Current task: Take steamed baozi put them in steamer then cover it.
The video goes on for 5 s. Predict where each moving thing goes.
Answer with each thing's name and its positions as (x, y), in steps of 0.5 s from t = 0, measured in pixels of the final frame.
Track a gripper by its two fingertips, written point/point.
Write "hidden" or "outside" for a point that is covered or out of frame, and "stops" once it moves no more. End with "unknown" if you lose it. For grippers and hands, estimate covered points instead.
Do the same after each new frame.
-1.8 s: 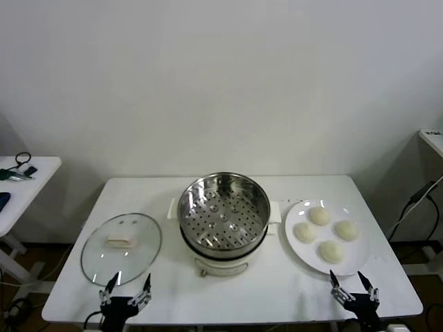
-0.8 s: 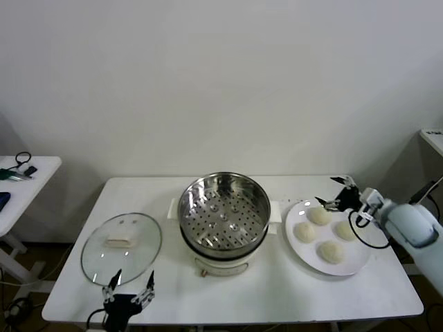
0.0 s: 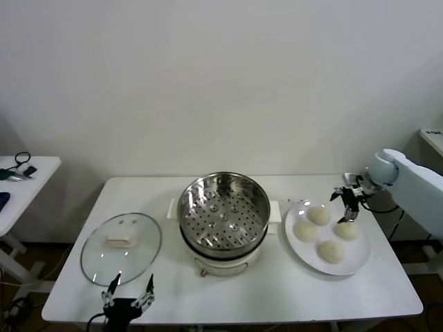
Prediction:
white baozi: (319, 215) (319, 215) (319, 214) (297, 177) (252, 180) (236, 187) (230, 192) (223, 196) stops
robot's right gripper: (329, 203)/(335, 225) (320, 206)/(326, 226) (319, 207)/(323, 221) (287, 162)/(296, 176) (235, 179)/(252, 186) (219, 194)/(236, 197) (212, 189)/(237, 195) (276, 169)/(294, 189) (306, 205)/(315, 228) (306, 219)/(312, 241) (304, 222)/(308, 240)

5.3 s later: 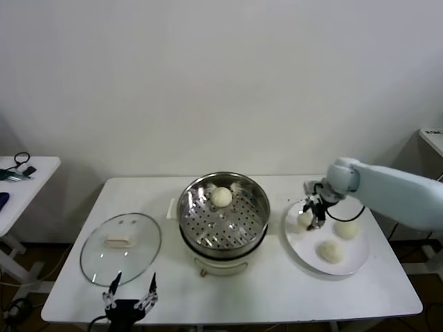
white baozi: (307, 221) (256, 183) (232, 187) (216, 201) (202, 213) stops
white baozi: (332, 251) (332, 251) (332, 251) (332, 251) (332, 251) (332, 251) (332, 251) (332, 251) (330, 250) (325, 238) (299, 215)
robot's right gripper: (304, 205)/(308, 223) (247, 167)/(250, 188) (203, 195)/(207, 215) (199, 202)/(202, 223) (211, 185)/(217, 210) (301, 201)/(308, 228) (333, 232)/(341, 259) (335, 238)/(342, 264) (330, 239)/(336, 261) (327, 236)/(334, 256) (286, 176)/(301, 193)

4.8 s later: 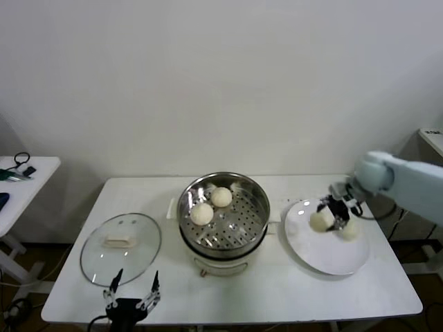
white baozi: (321, 221) (265, 206) (234, 213) (219, 236) stops
white baozi: (347, 230) (347, 230) (347, 230) (347, 230) (347, 230) (347, 230) (347, 230) (345, 230) (347, 225) (316, 191) (267, 187)
robot's left gripper: (122, 268)/(156, 269) (118, 267)/(152, 269) (114, 267)/(148, 268) (111, 267)/(146, 268) (111, 266)/(146, 267) (114, 264)/(149, 265) (115, 268)/(150, 269) (115, 269)/(149, 270) (114, 268)/(148, 269) (116, 265)/(150, 266) (114, 262)/(148, 264)
robot's right gripper: (312, 203)/(323, 222) (244, 182)/(266, 193) (217, 223)/(239, 226) (208, 235)/(234, 236) (237, 196)/(264, 206) (324, 181)/(340, 203) (347, 208)/(357, 231) (345, 218)/(353, 240) (346, 219)/(352, 237) (322, 180)/(328, 198) (254, 173)/(260, 193)

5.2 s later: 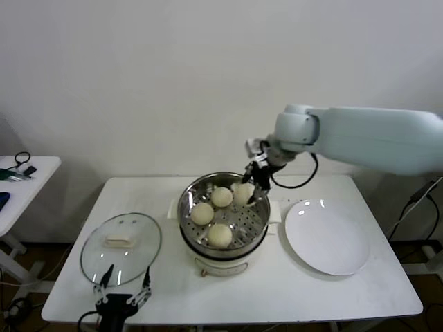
white baozi: (244, 194) (241, 212) stops
robot's left gripper: (113, 263)/(148, 265) (111, 264)/(145, 265) (110, 263)/(144, 264) (107, 260)/(142, 261) (104, 247)/(138, 249) (96, 235)/(130, 237) (85, 227)/(113, 237) (108, 234)/(116, 246) (110, 227)/(115, 240) (113, 228)/(116, 236) (113, 232)/(114, 233)
robot's right gripper: (244, 188)/(249, 207) (241, 204)/(246, 222) (238, 192)/(245, 216) (250, 158)/(246, 182) (301, 143)/(282, 160) (343, 184)/(319, 191) (362, 228)/(336, 230) (362, 245)/(336, 245) (363, 253)/(336, 252) (359, 256)/(333, 255) (359, 255)/(333, 254)

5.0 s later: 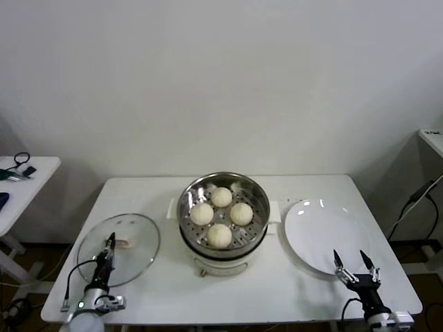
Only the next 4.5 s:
glass lid with white handle: (118, 250) (106, 230) (118, 211) (150, 205) (183, 207) (216, 209) (223, 210) stops
robot's left gripper: (113, 232)/(114, 233) (93, 213)/(94, 215) (98, 187)/(99, 188) (150, 178)/(151, 180) (193, 180)/(194, 182) (214, 183)/(214, 185) (218, 184)/(218, 186) (218, 188)/(218, 190) (221, 188)/(222, 194) (205, 186)/(215, 204)

